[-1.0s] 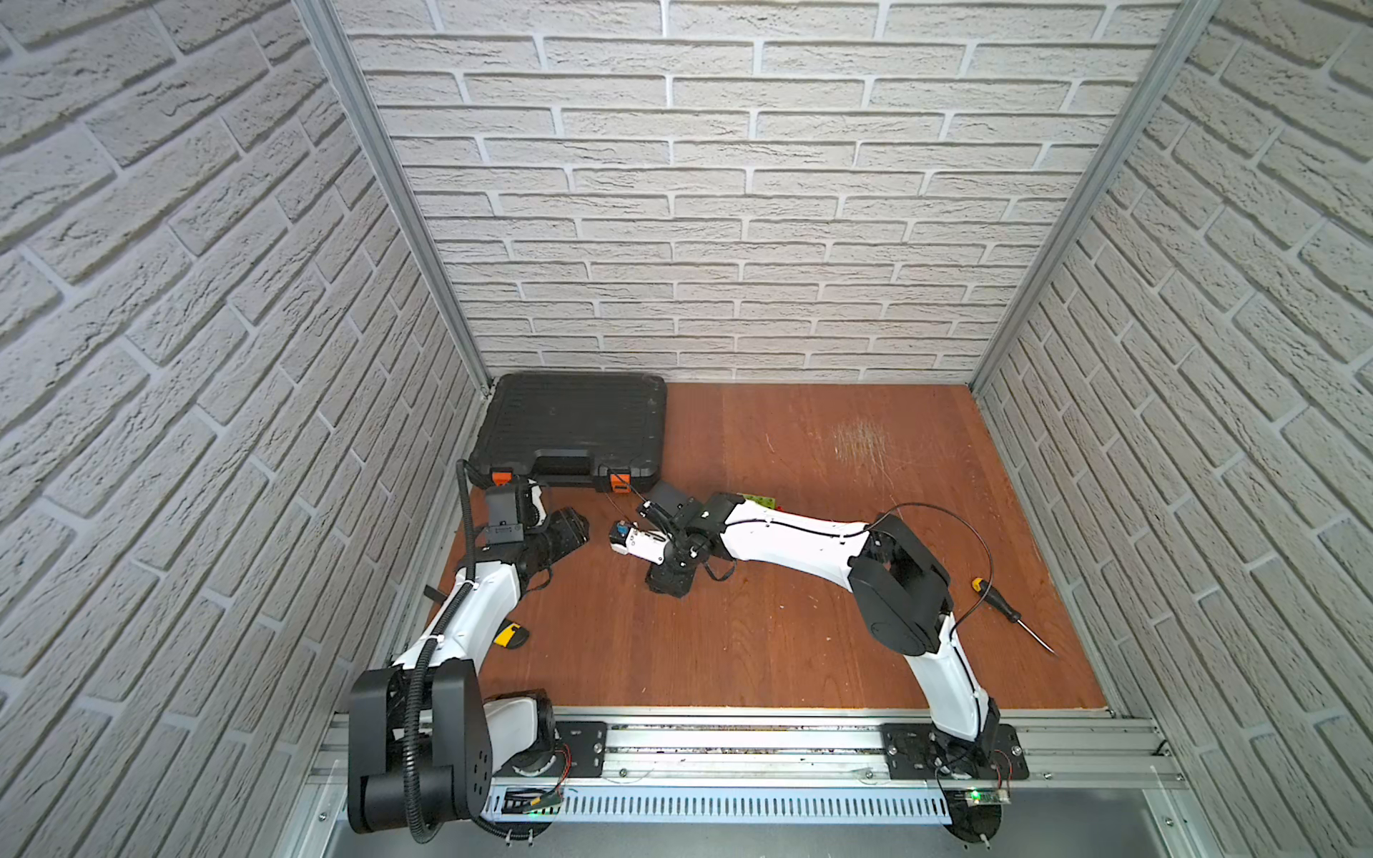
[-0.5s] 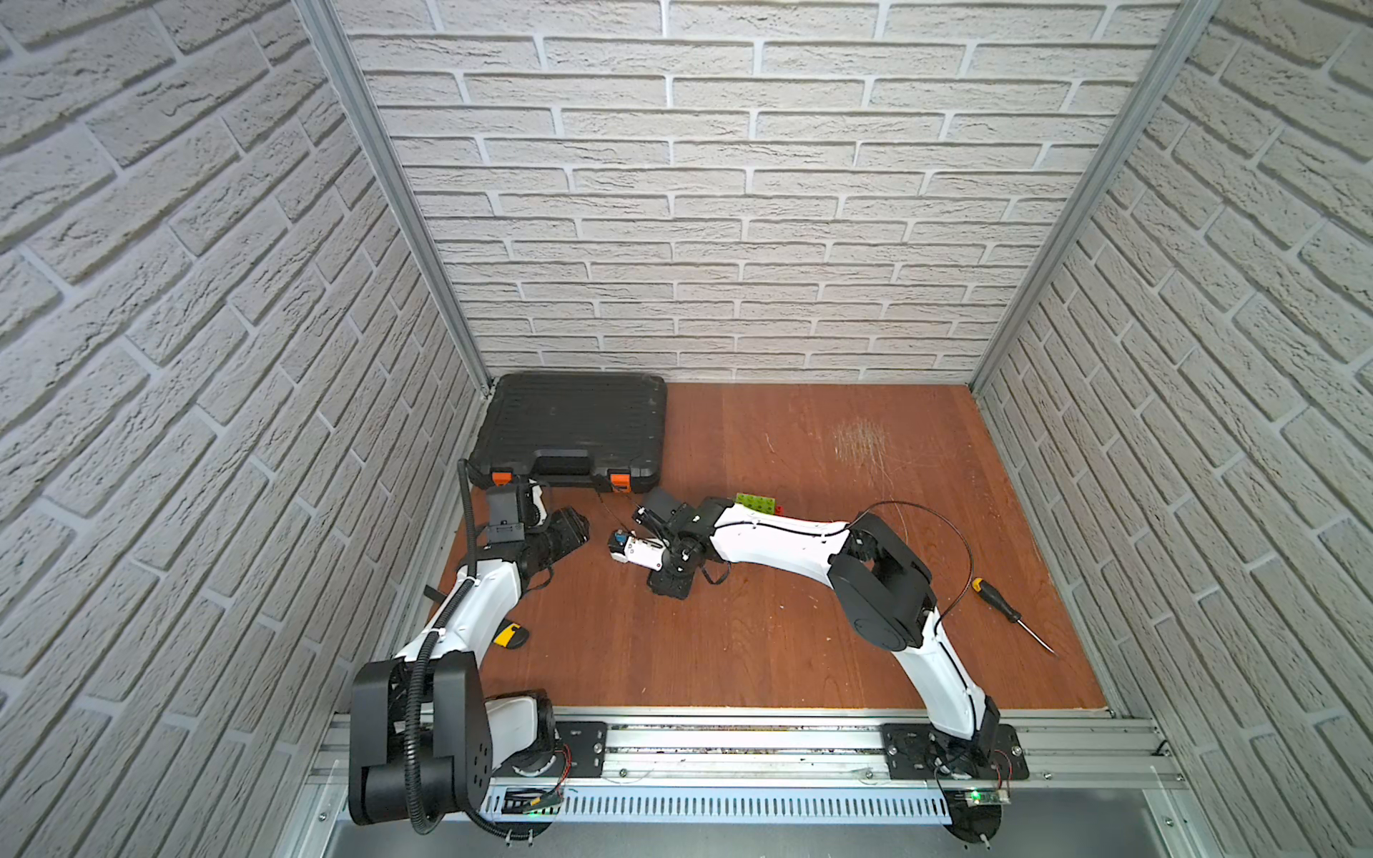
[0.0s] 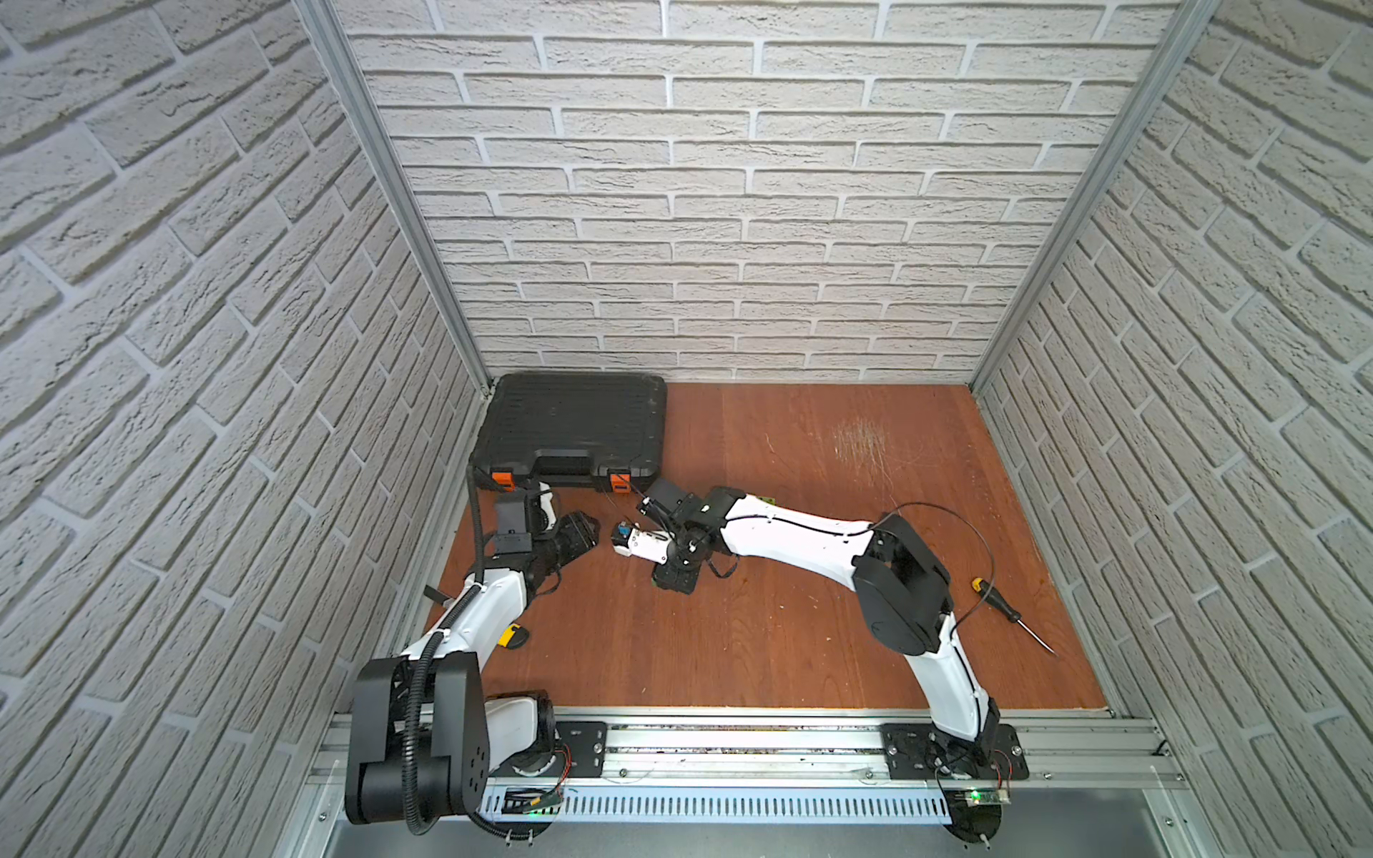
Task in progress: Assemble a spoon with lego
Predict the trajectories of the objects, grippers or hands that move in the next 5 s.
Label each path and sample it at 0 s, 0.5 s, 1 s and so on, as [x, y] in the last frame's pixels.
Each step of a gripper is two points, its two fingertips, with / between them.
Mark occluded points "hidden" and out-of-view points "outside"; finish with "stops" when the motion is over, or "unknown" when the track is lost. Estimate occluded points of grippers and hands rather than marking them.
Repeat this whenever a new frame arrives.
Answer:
small green lego brick: hidden [751, 468] [755, 491] [757, 489] [757, 491] [757, 492] [757, 494] stops
robot's left gripper: [575, 540]/[599, 525] [661, 506]/[686, 504] [695, 490]/[717, 487] [701, 496]/[723, 493] stops
robot's right gripper: [662, 583]/[667, 567] [750, 482]/[755, 462] [757, 503]/[759, 486] [759, 502]/[761, 486] [758, 505]/[760, 489] [758, 506]/[760, 490] [758, 507]/[760, 491] [759, 508]/[761, 492] [762, 510]/[764, 494] [759, 517]/[762, 498] [758, 522]/[761, 507]

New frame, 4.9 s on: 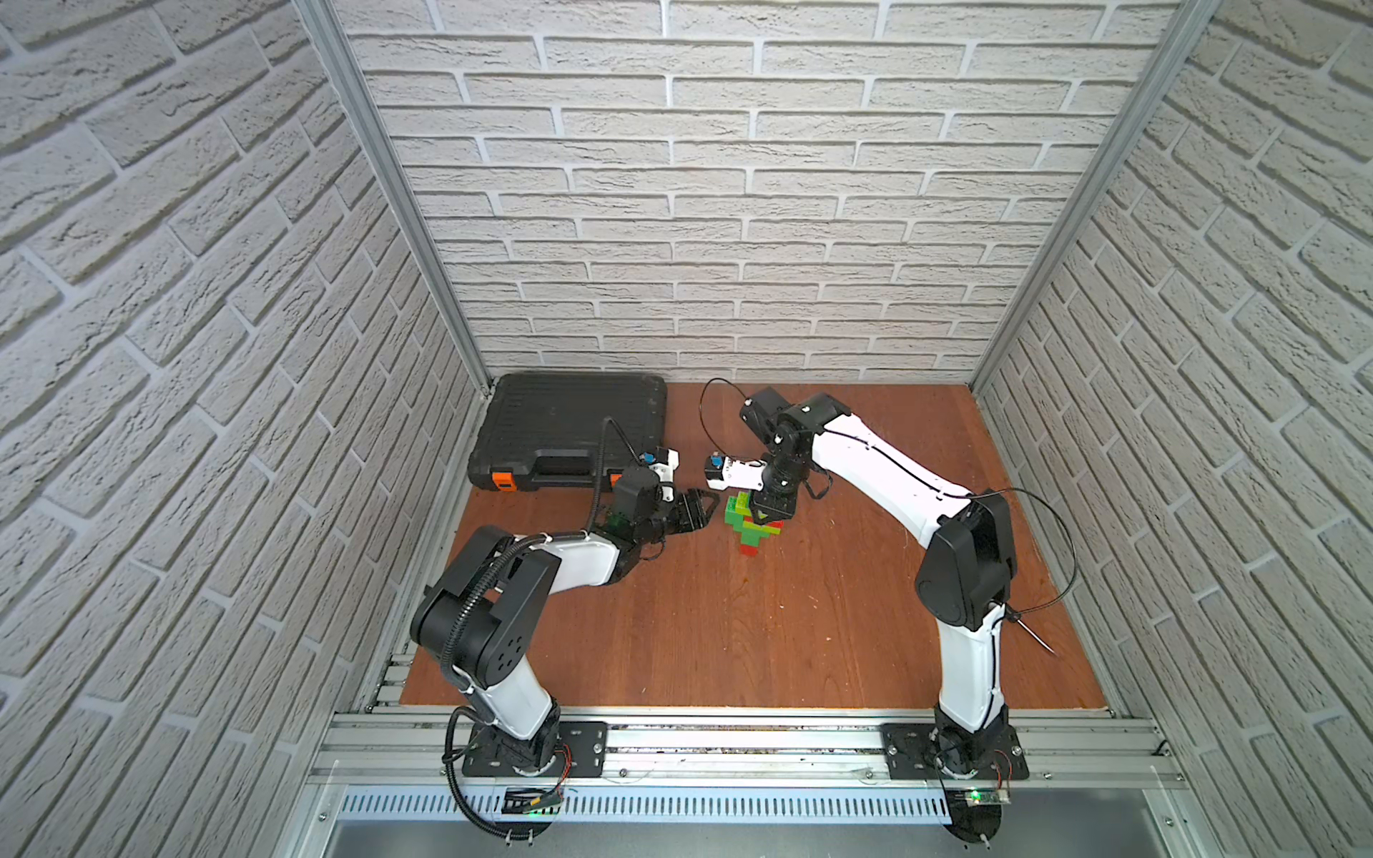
multicolored lego assembly: [753, 519] [749, 519] [721, 519] [706, 502] [706, 500] [708, 509] [703, 527] [699, 541] [700, 542] [706, 560] [725, 570]
small green lego brick: [755, 504] [759, 504] [757, 508] [744, 499] [746, 498] [748, 509] [744, 529] stops
robot's left gripper: [697, 503]/[719, 499] [680, 495]/[703, 491] [650, 456]/[678, 453] [647, 462]/[676, 458] [655, 464]/[683, 460] [670, 470]/[697, 467] [673, 474]/[701, 471] [669, 480]/[708, 472] [678, 507]/[715, 500] [687, 553]/[727, 549] [719, 586]/[761, 577]
robot's right gripper: [758, 522]/[761, 507] [757, 520]/[761, 505] [739, 518]/[744, 514] [723, 499]/[725, 499] [727, 498]/[728, 500] [729, 512]/[730, 515] [730, 513]/[730, 517] [738, 499]/[746, 505] [762, 479]/[782, 478] [789, 480]/[816, 472] [808, 492]/[839, 485]

